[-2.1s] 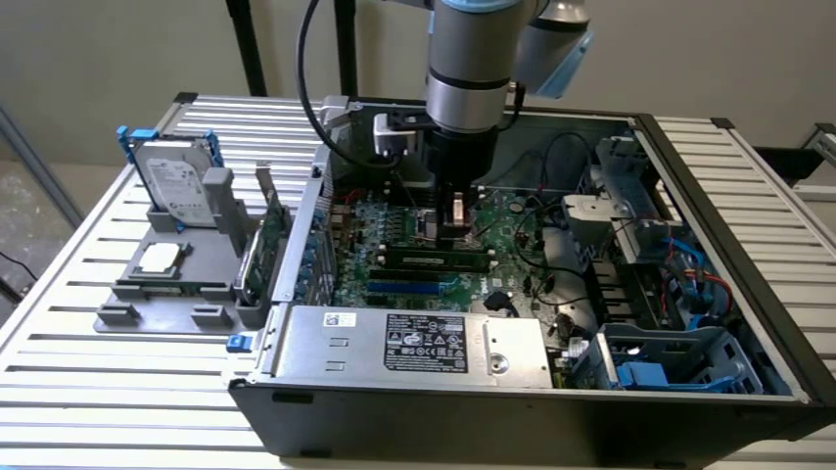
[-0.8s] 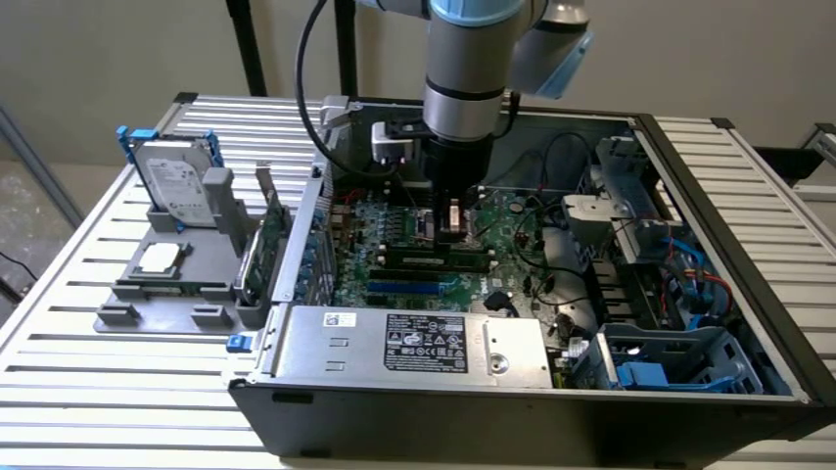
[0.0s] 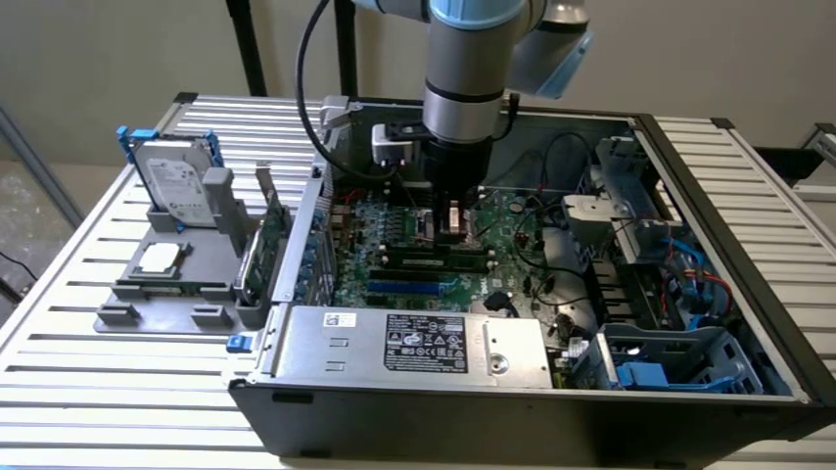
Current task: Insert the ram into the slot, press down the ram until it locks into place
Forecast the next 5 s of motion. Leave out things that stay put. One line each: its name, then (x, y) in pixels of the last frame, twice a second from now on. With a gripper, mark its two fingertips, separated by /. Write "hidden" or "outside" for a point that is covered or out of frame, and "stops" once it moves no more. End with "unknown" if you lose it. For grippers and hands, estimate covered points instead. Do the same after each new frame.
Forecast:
gripper: (440, 254)/(440, 254) (441, 245)/(441, 245) (442, 239)/(442, 239) stops

